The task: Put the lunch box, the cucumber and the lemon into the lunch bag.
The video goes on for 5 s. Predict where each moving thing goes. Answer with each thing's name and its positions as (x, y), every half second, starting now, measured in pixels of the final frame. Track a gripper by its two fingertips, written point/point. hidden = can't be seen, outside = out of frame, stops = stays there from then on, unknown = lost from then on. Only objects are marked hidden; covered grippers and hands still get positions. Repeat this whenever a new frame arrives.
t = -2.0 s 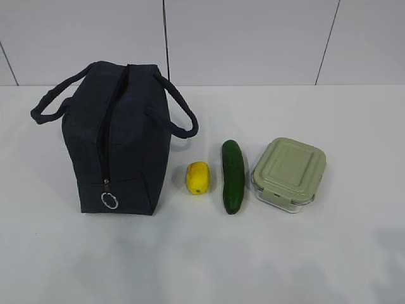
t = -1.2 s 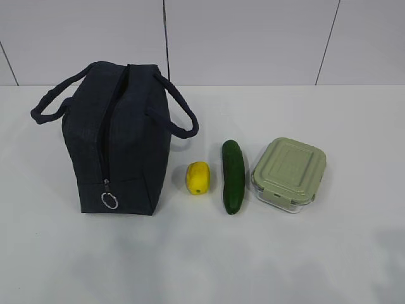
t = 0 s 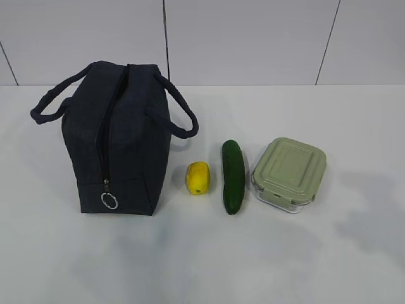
robot's right gripper: outside (380, 196)/outside (316, 185)/(342, 198) (314, 159)/(331, 178) (316, 158)/(324, 179) (316, 168)/(325, 187) (320, 163)/(330, 182) (322, 160)/(335, 184) (318, 163)/(329, 187) (309, 167)/(320, 191) (306, 163)/(316, 188)

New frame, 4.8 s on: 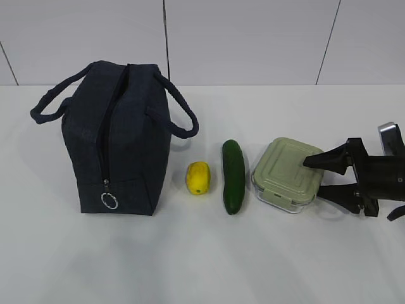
green-lidded lunch box: (289, 175) (287, 174) (285, 174) (285, 174) (285, 174) (285, 173) (283, 173) (283, 172) (280, 170) (277, 168) (276, 167)
robot's right gripper: (306, 165)/(317, 190) (305, 162)/(315, 187) (296, 165)/(307, 189) (298, 168)/(309, 189) (298, 169)/(309, 189) (297, 167)/(307, 187) (299, 170)/(307, 185) (299, 170)/(307, 185) (299, 170)/(306, 184) (294, 164)/(300, 179) (293, 169)/(299, 183)

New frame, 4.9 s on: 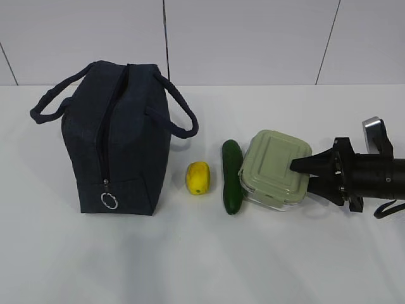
green-lidded lunch box: (275, 170) (278, 158) (280, 146) (287, 126) (260, 115) (241, 87) (222, 76) (202, 69) (186, 60) (171, 55) (154, 65)
robot's left gripper: outside outside outside outside outside outside outside (22, 90)/(37, 85) (51, 80)/(65, 75) (77, 90)/(90, 86) (87, 99)/(87, 99)
robot's right gripper: (293, 168)/(299, 182) (294, 161)/(300, 174) (298, 142)/(305, 155) (304, 120)/(311, 132) (275, 106)/(284, 118) (257, 76)/(267, 89) (238, 65)/(248, 79) (219, 58)/(230, 73) (200, 49)/(211, 66) (195, 41)/(205, 59) (176, 45)/(186, 64)

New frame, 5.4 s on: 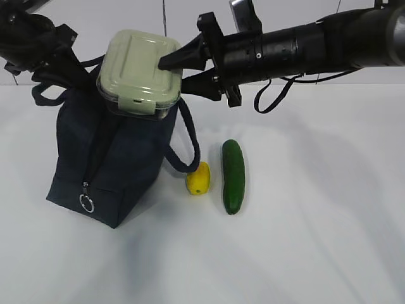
navy lunch bag: (111, 143) (83, 130) (114, 123) (121, 131) (122, 141) (122, 140) (120, 139) stops
green-lidded lunch box: (140, 74) (149, 106) (137, 109) (134, 123) (133, 133) (132, 143) stops
robot's left gripper: (93, 89)/(93, 89) (97, 74)/(97, 74) (122, 60)/(122, 60) (141, 70)/(141, 70) (140, 88)/(140, 88) (144, 93)/(144, 93) (127, 89)/(127, 89) (117, 89)/(117, 89) (115, 95)/(115, 95) stops
robot's right gripper: (163, 65)/(173, 83) (167, 99)/(178, 115) (148, 98)/(159, 113) (147, 113)/(158, 127) (147, 123)/(158, 136) (146, 116)/(160, 134) (143, 124)/(158, 141) (156, 123)/(175, 135) (197, 118)/(222, 125) (222, 137)/(249, 138) (224, 153)/(249, 152)

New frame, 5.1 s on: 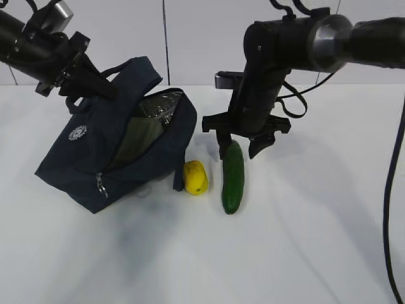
green cucumber: (233, 177) (233, 177) (234, 177) (238, 177) (241, 179) (236, 173) (207, 143) (174, 118) (160, 121) (146, 124) (138, 128)
yellow lemon: (196, 177) (196, 177) (196, 177) (196, 177) (196, 177) (196, 177) (198, 177) (208, 176) (217, 176) (213, 175) (211, 175)
robot's left gripper: (114, 97)/(114, 97) (113, 97)/(113, 97) (113, 97)/(113, 97) (113, 97)/(113, 97) (113, 97)/(113, 97) (112, 97)/(112, 97) (110, 100)/(110, 100) (109, 99)/(109, 99) (111, 95)/(111, 95) (112, 95)/(112, 95) (94, 99)/(94, 99)
robot's right gripper: (224, 155)/(248, 155) (223, 163)/(248, 162) (224, 165)/(249, 164) (227, 173)/(251, 172) (231, 174)/(249, 173) (236, 176)/(253, 174) (193, 139)/(211, 142) (165, 100)/(182, 106) (150, 111)/(166, 119) (136, 108)/(159, 121) (146, 124)/(170, 132)

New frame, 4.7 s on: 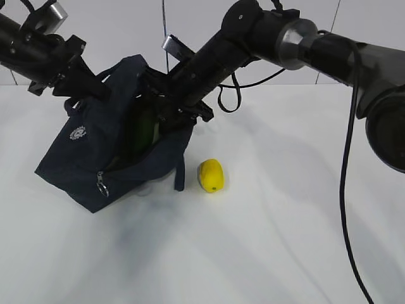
green cucumber: (143, 128) (134, 128) (136, 130) stops
robot's left gripper: (106, 97)/(106, 97) (85, 104)/(85, 104) (85, 112)/(85, 112) stops
robot's right gripper: (136, 117)/(159, 129) (144, 93)/(170, 101) (145, 91)/(173, 91) (177, 92)/(205, 86) (201, 130)/(231, 123) (196, 160)/(226, 155) (193, 169)/(221, 164) (200, 162)/(227, 157) (196, 163)/(222, 158) (199, 176)/(222, 172) (202, 176)/(220, 173)

